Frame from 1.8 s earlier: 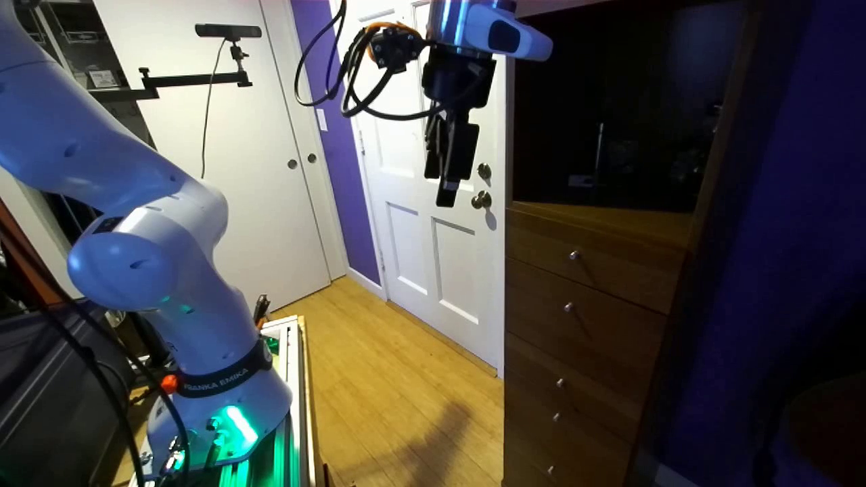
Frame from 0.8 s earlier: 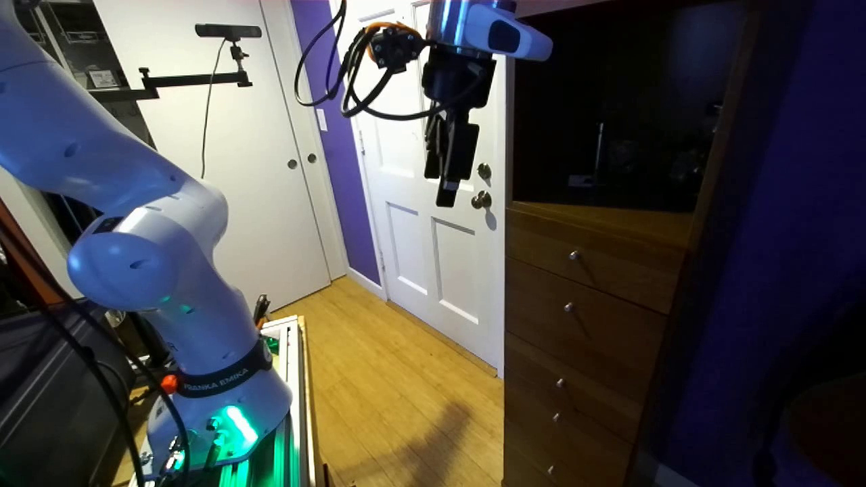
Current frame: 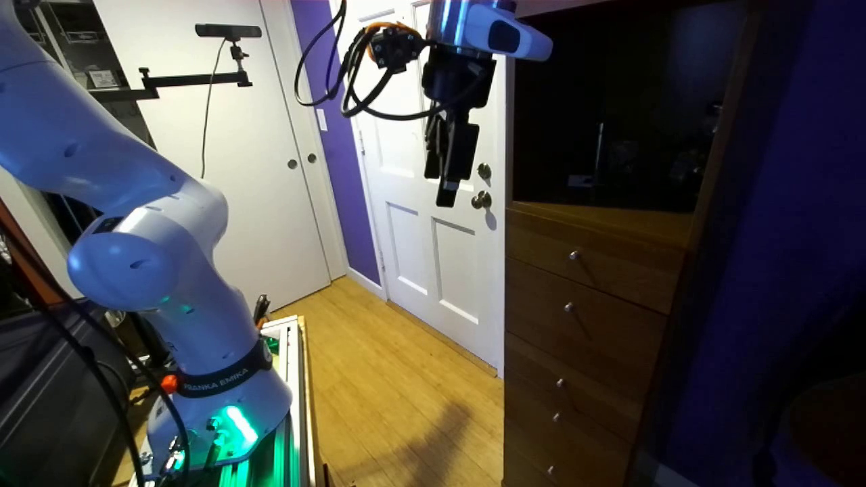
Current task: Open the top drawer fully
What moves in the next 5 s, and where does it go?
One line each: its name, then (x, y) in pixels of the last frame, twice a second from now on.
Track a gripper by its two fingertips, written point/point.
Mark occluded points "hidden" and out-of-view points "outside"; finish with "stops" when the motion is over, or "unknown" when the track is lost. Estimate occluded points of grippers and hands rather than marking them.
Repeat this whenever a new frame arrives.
gripper: (444, 206)/(433, 181) (444, 206)/(433, 181) (444, 206)/(433, 181) (445, 205)/(432, 180) (467, 203)/(441, 184) (521, 223)/(487, 206) (557, 243)/(518, 229) (557, 242)/(518, 229) (561, 245)/(523, 233) (579, 249)/(540, 238) (580, 257)/(552, 248)

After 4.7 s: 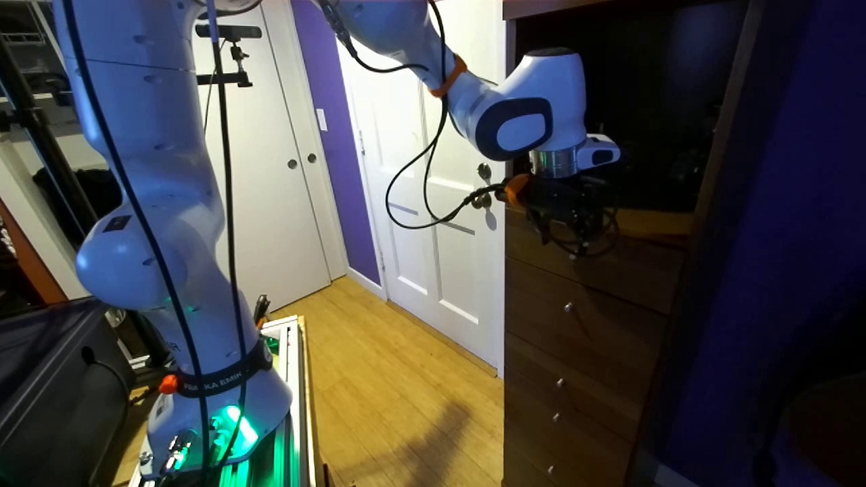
wooden drawer with metal knob: (591, 258) (591, 258) (591, 258) (591, 258) (591, 258) (586, 263) (580, 270) (572, 276) (567, 281) stops
gripper: (581, 254)/(547, 243) (581, 257)/(555, 249) (582, 260)/(561, 253) (578, 262)/(567, 259) (576, 262)/(569, 260) (569, 267)/(562, 266) (554, 279)/(548, 277) (538, 294)/(532, 291) (528, 303)/(522, 300) (542, 345)/(513, 329) (573, 334)/(520, 309)

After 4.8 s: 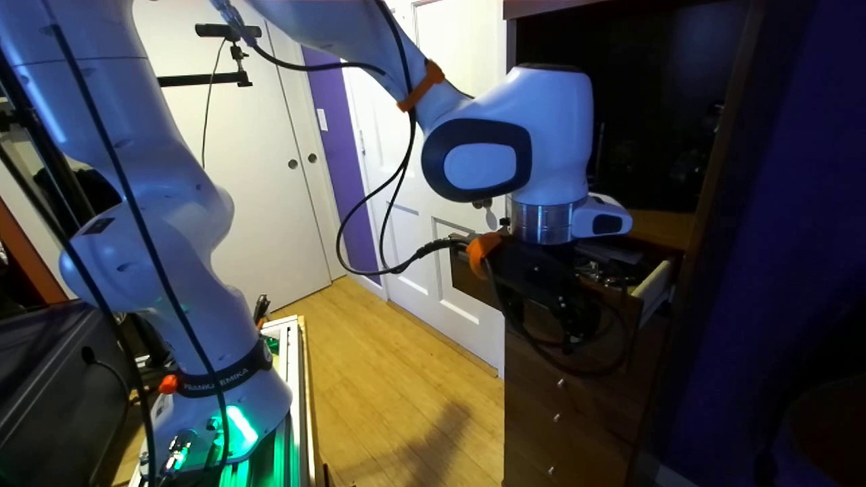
gripper: (567, 351)/(519, 326) (576, 295)/(522, 273) (559, 246)/(513, 229) (577, 235)/(531, 226) (577, 260)/(531, 249) (579, 280)/(532, 267) (571, 293)/(524, 277) (566, 302)/(518, 284) (566, 306)/(517, 288) (572, 296)/(523, 278) (586, 257)/(539, 238)

